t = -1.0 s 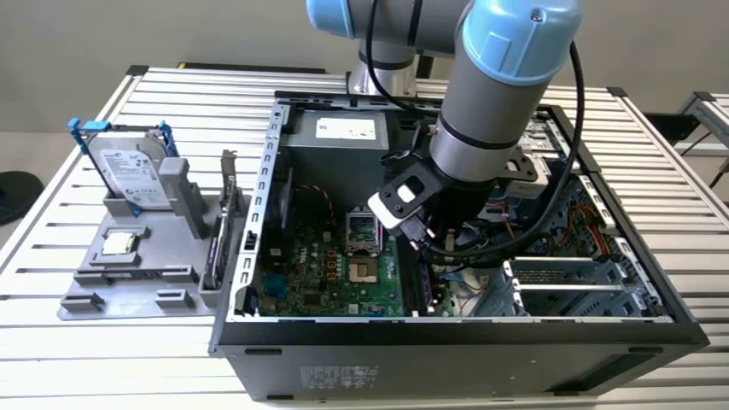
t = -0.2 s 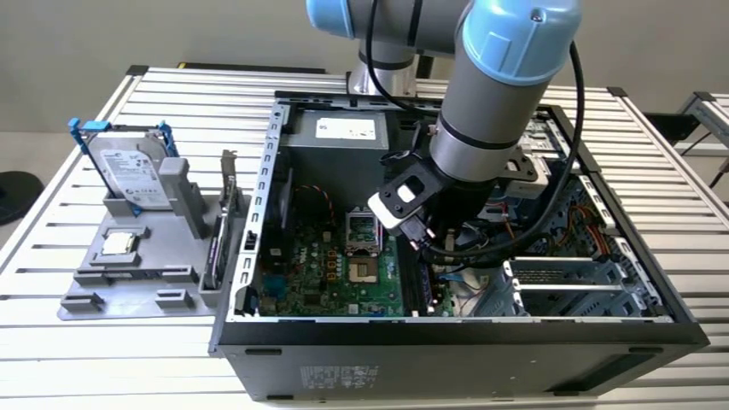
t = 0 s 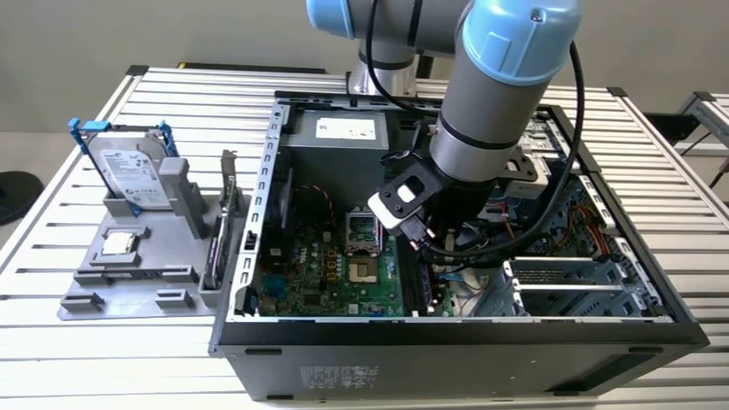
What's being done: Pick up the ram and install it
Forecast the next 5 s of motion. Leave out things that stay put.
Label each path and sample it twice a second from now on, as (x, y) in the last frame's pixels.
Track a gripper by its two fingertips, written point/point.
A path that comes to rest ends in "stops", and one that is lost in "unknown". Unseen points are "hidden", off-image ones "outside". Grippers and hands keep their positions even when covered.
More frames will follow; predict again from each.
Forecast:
gripper: (423, 260)/(423, 260) (423, 260)/(423, 260) (423, 260)/(423, 260) (423, 260)/(423, 260) (423, 260)/(423, 260) (424, 259)/(424, 259) (427, 251)/(427, 251) (431, 239)/(431, 239) (435, 228)/(435, 228) (439, 216)/(439, 216) (444, 204)/(444, 204)

